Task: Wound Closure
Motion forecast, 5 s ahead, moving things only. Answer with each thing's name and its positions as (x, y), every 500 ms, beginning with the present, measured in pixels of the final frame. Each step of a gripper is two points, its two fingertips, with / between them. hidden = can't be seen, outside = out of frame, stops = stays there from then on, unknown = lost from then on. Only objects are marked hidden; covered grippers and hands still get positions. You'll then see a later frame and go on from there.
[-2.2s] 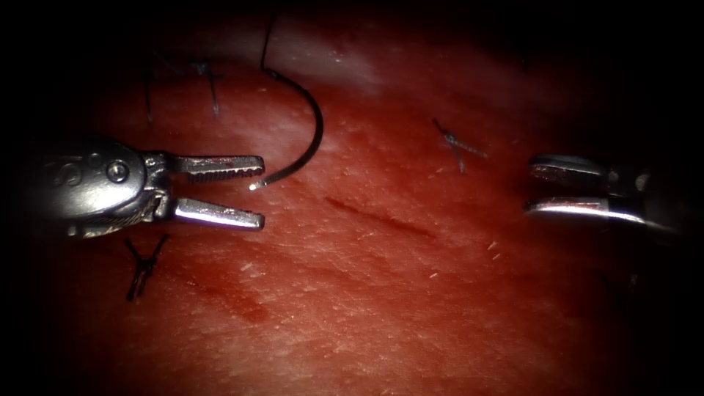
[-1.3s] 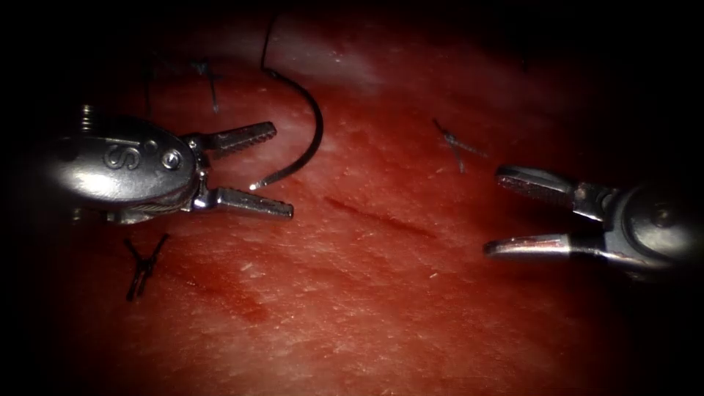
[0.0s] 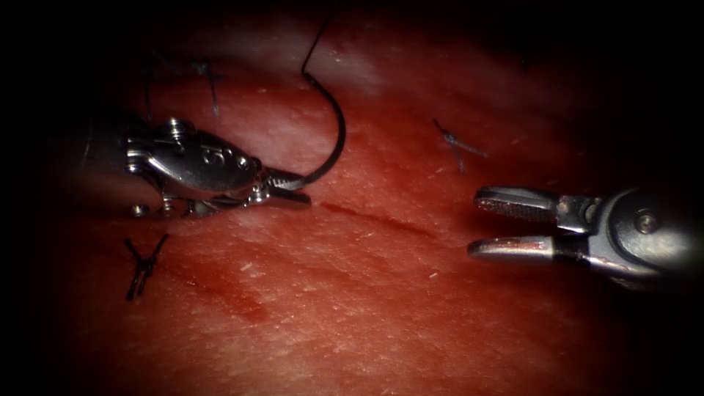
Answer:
curved suture needle: (323, 134) (370, 133) (417, 132) (432, 131) (439, 132) (433, 139) (424, 147) (414, 153) (403, 155) (392, 157) (376, 162)
left gripper: (305, 180)/(310, 200) (340, 176)/(343, 201) (375, 172)/(375, 201) (388, 171)/(388, 202) (394, 173)/(392, 203) (395, 155)/(398, 209) (395, 131)/(404, 217) (403, 128)/(414, 216) (424, 156)/(429, 205) (439, 177)/(439, 193) (430, 165)/(430, 179)
right gripper: (475, 198)/(468, 250) (492, 139)/(471, 183) (508, 81)/(473, 117) (488, 59)/(441, 92) (453, 51)/(429, 71) (437, 48)/(423, 67) (427, 46)/(418, 69) (414, 46)/(409, 72) (398, 48)/(395, 77) (390, 45)/(385, 86) (411, 24)/(389, 113)

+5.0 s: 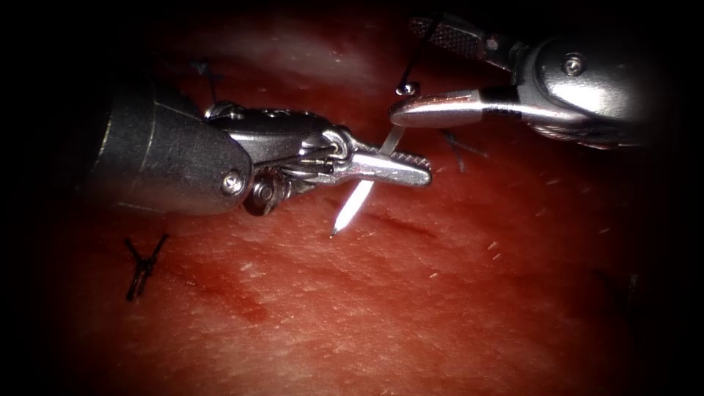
curved suture needle: (376, 162) (394, 147) (384, 128) (398, 125) (422, 123) (415, 133) (406, 140) (394, 157) (367, 192) (356, 216) (362, 240)
left gripper: (430, 165)/(430, 179) (450, 139)/(449, 152) (437, 119)/(440, 132) (410, 99)/(425, 152) (356, 105)/(389, 218) (349, 184)/(372, 270) (378, 239)/(387, 275) (377, 247)/(383, 279) (371, 244)/(378, 282) (344, 256)/(349, 286) (325, 266)/(330, 290)
right gripper: (411, 24)/(389, 113) (370, 6)/(327, 89) (377, 16)/(341, 71) (385, 29)/(368, 53) (405, 42)/(392, 65) (390, 69)/(381, 95) (383, 79)/(374, 104) (373, 98)/(365, 122) (352, 131)/(344, 153) (343, 155)/(335, 177) (348, 179)/(339, 200)

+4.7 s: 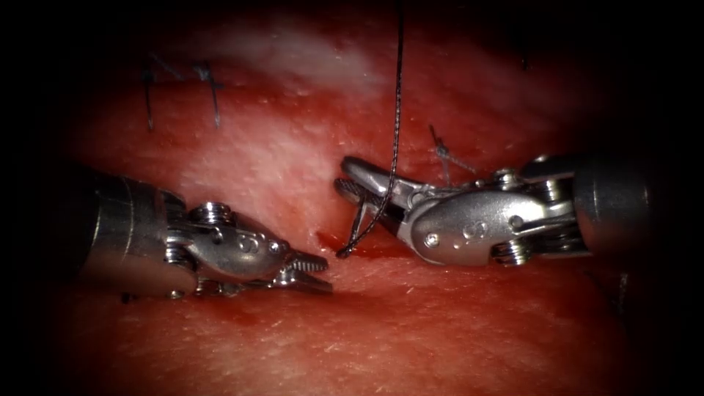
curved suture needle: (356, 223) (366, 251) (345, 264) (359, 258) (372, 251) (365, 250) (351, 253) (354, 260) (359, 262) (378, 262) (381, 254)
right gripper: (343, 163)/(336, 184) (351, 189)/(342, 210) (326, 201)/(318, 224) (341, 198)/(333, 221) (357, 194)/(348, 218) (349, 194)/(340, 219) (332, 199)/(323, 224) (336, 207)/(327, 233) (341, 212)/(333, 238) (358, 227)/(351, 249) (385, 217)/(369, 254)

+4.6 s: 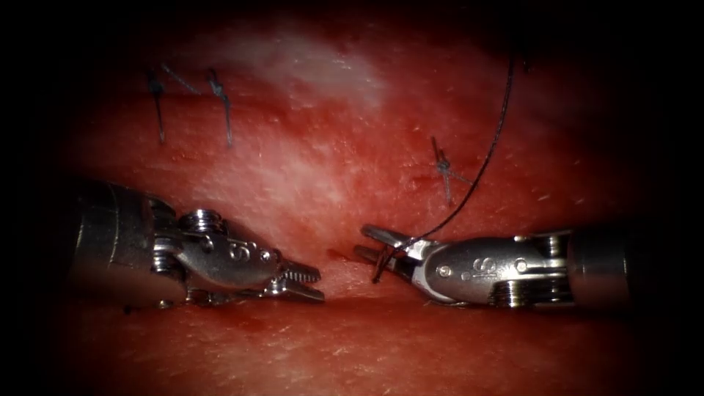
curved suture needle: (382, 262) (381, 252) (381, 243) (376, 240) (378, 247) (389, 232) (396, 216) (402, 211) (410, 207) (425, 206) (443, 199)
left gripper: (320, 275)/(323, 298) (333, 268)/(337, 293) (345, 261)/(351, 287) (351, 264)/(355, 291) (352, 268)/(357, 294) (353, 269)/(358, 295) stops
right gripper: (362, 230)/(354, 251) (391, 213)/(373, 255) (420, 197)/(392, 259) (382, 190)/(357, 252) (370, 203)/(359, 231) (377, 190)/(369, 209) (385, 172)/(376, 192) (392, 164)/(383, 185) (402, 158)/(392, 178) (418, 156)/(406, 174) (434, 153)/(421, 173)

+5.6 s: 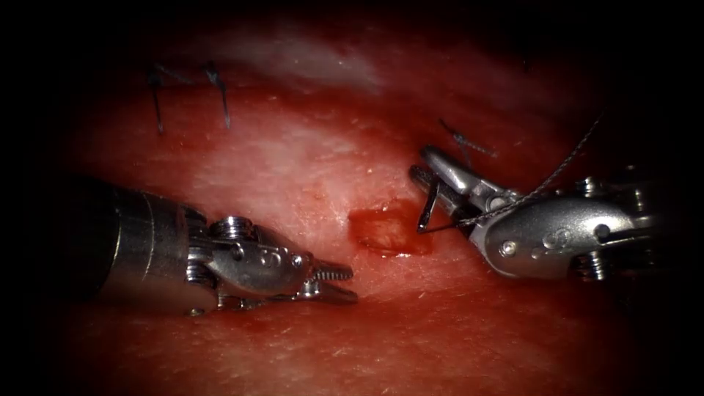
curved suture needle: (429, 202) (442, 195) (451, 185) (442, 185) (442, 169) (435, 147) (416, 132) (407, 119) (403, 118) (391, 130) (393, 137)
right gripper: (424, 151)/(410, 172) (433, 147)/(418, 168) (440, 144)/(425, 165) (433, 136)/(421, 157) (432, 125)/(420, 147) (424, 111)/(411, 133) (404, 98)/(390, 120) (395, 82)/(381, 104) (392, 77)/(378, 97) (382, 88)/(366, 105) (384, 93)/(366, 105)

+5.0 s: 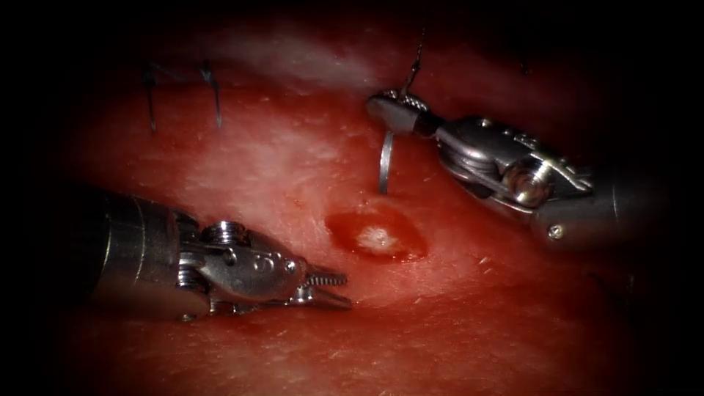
curved suture needle: (393, 137) (385, 167) (376, 229) (388, 209) (393, 203) (389, 200) (382, 189) (387, 180) (393, 171) (417, 174) (421, 185)
left gripper: (347, 279)/(351, 304) (343, 282)/(347, 306) (341, 282)/(345, 307) (375, 259)/(367, 304) (404, 233)/(387, 297) (403, 235)/(389, 279) (404, 245)/(399, 266) (410, 244)/(405, 269) (417, 242)/(411, 272) (438, 255)/(429, 284) (439, 265)/(430, 291)
right gripper: (384, 93)/(366, 105) (376, 119)/(361, 128) (362, 186)/(345, 197) (427, 149)/(396, 170) (454, 141)/(422, 164) (449, 143)/(419, 167) (448, 147)/(421, 170) (459, 149)/(439, 168) (470, 151)/(457, 166) (460, 151)/(450, 186) (444, 155)/(432, 180)

